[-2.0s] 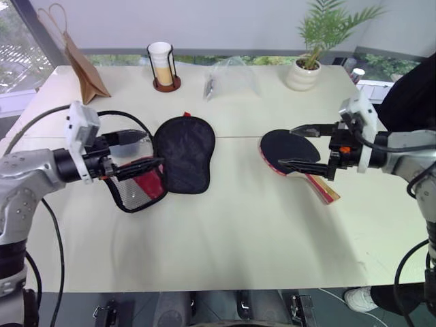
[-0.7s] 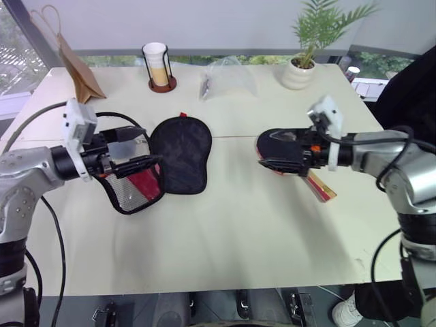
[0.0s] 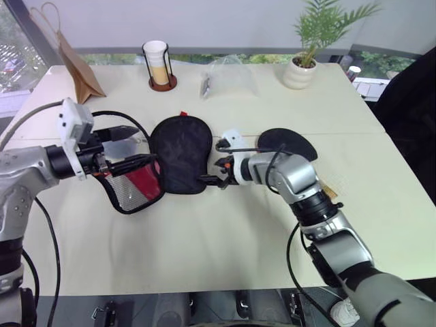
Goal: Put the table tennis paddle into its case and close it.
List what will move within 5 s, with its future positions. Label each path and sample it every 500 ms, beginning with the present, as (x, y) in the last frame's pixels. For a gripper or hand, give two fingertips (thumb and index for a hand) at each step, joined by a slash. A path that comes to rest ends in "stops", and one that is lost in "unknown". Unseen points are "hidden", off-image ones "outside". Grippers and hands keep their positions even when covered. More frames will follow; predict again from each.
black and red paddle case: (156, 161) (150, 164) (142, 167) (164, 178) (190, 192) (196, 195) stops
table tennis paddle: (293, 159) (289, 158) (285, 156) (288, 157) (293, 159) (293, 159) (293, 159) (293, 159) (292, 158) (284, 153) (253, 140)
blue plush zipper charm: (123, 148) (117, 149) (109, 151) (126, 156) (147, 161) (153, 162) stops
left gripper: (140, 129)/(157, 157) (137, 130)/(155, 158) (133, 131)/(152, 159) (137, 129)/(156, 158) (143, 127)/(161, 155) (146, 129)/(163, 157) (147, 129)/(164, 157) (156, 129)/(172, 157) (158, 132)/(174, 159) (162, 133)/(177, 160) (174, 131)/(186, 159)
right gripper: (214, 163)/(196, 178) (203, 164)/(193, 175) (193, 162)/(191, 170) (221, 175)/(219, 181) (255, 191)/(252, 195) (261, 193)/(258, 198) (283, 172)/(266, 194) (322, 162)/(300, 178) (320, 178)/(304, 189) (307, 177)/(301, 182) (275, 170)/(270, 175)

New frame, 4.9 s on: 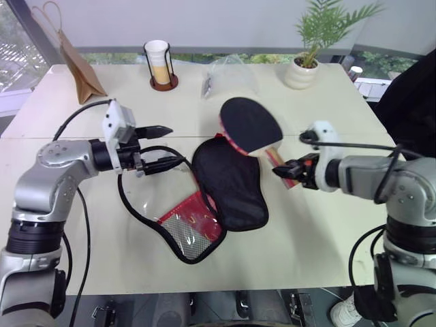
black and red paddle case: (196, 195) (196, 195) (196, 195) (196, 195) (196, 195) (196, 194) (196, 194) (224, 182) (230, 182) stops
table tennis paddle: (256, 135) (241, 162) (230, 168) (226, 171) stops
left gripper: (173, 130)/(186, 159) (176, 134)/(188, 162) (178, 137)/(189, 164) (177, 138)/(188, 166) (167, 147)/(177, 176) (155, 159)/(164, 188) (143, 170)/(151, 200) (203, 153)/(208, 182) (226, 153)/(230, 177) (206, 129)/(216, 158) (177, 122)/(192, 149)
right gripper: (277, 166)/(272, 170) (266, 189)/(261, 194) (255, 191)/(249, 196) (251, 187)/(235, 198) (253, 170)/(236, 186) (257, 149)/(240, 170) (260, 129)/(245, 155) (287, 112)/(267, 135) (299, 116)/(277, 139) (272, 138)/(256, 163) (246, 142)/(233, 167)

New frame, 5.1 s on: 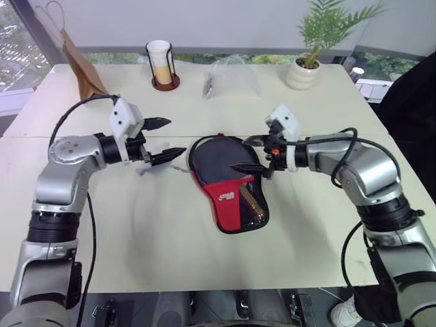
black and red paddle case: (230, 183) (230, 183) (228, 183) (228, 183) (227, 183) (225, 185) (230, 200) (231, 203) stops
table tennis paddle: (226, 172) (226, 172) (226, 172) (225, 172) (224, 172) (223, 176) (228, 189) (229, 192) stops
blue plush zipper charm: (153, 160) (153, 160) (153, 160) (153, 160) (153, 160) (156, 159) (162, 162) stops
left gripper: (172, 121)/(187, 149) (178, 129)/(191, 158) (179, 131)/(193, 161) (181, 134)/(194, 164) (183, 136)/(196, 166) (183, 136)/(196, 166) (183, 134)/(196, 164) (183, 135)/(196, 164) (183, 135)/(196, 165) (171, 138)/(183, 168) (157, 144)/(169, 173)
right gripper: (242, 142)/(229, 166) (234, 155)/(225, 181) (237, 169)/(231, 188) (241, 181)/(236, 194) (245, 193)/(240, 200) (245, 197)/(240, 202) (249, 215)/(245, 219) (262, 208)/(255, 213) (276, 197)/(265, 201) (269, 179)/(254, 193) (241, 173)/(230, 193)

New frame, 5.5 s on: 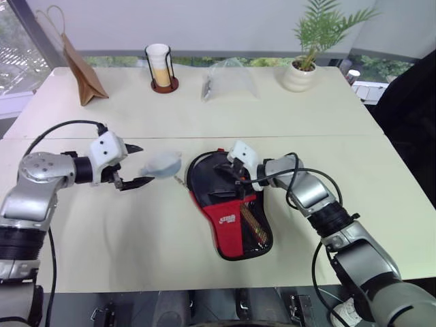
blue plush zipper charm: (163, 164) (167, 158) (170, 151) (188, 138) (208, 127) (231, 125) (247, 131) (264, 137) (270, 137) stops
left gripper: (144, 149)/(155, 177) (159, 150)/(166, 168) (170, 151)/(172, 156) (189, 135)/(191, 139) (211, 125)/(213, 129) (234, 122)/(236, 127) (250, 125)/(253, 130) (266, 128)/(270, 134) (257, 110)/(267, 134) (236, 123)/(233, 151) (238, 162)/(241, 189)
right gripper: (213, 168)/(207, 193) (214, 167)/(208, 194) (216, 167)/(208, 194) (222, 168)/(215, 194) (223, 168)/(216, 194) (222, 168)/(215, 194) (221, 168)/(214, 194) (220, 168)/(212, 194) (231, 160)/(221, 185) (259, 142)/(243, 162) (280, 119)/(263, 141)

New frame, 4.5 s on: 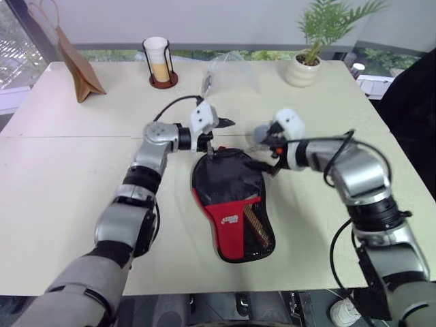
blue plush zipper charm: (270, 136) (270, 136) (270, 136) (269, 136) (272, 141) (287, 165) (300, 193) (302, 212) (289, 210) (294, 217) (298, 222)
left gripper: (236, 123)/(233, 151) (238, 162)/(241, 189) (237, 168)/(240, 191) (238, 168)/(241, 191) (239, 168)/(242, 191) (242, 168)/(245, 191) (244, 168)/(247, 191) (246, 170)/(248, 193) stops
right gripper: (259, 142)/(243, 162) (280, 119)/(263, 141) (277, 119)/(265, 142) (271, 129)/(264, 141) (273, 141)/(268, 147) (290, 166)/(286, 171) (304, 196)/(300, 202) (307, 216)/(304, 221) (297, 214)/(295, 219) (303, 221)/(301, 227) (308, 227)/(307, 233)

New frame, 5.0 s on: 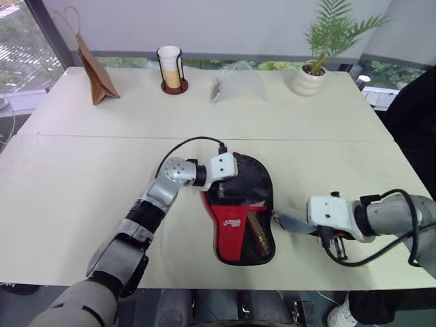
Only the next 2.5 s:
blue plush zipper charm: (298, 222) (304, 235) (312, 251) (322, 273) (327, 281) (331, 268)
right gripper: (308, 227)/(307, 233) (306, 240)/(300, 245) (309, 255)/(303, 259) (318, 275)/(312, 280) (327, 284)/(321, 289) (335, 251)/(317, 274)
human hand: outside (33, 117)/(35, 125) (38, 93)/(46, 104) (46, 99)/(47, 108) outside outside

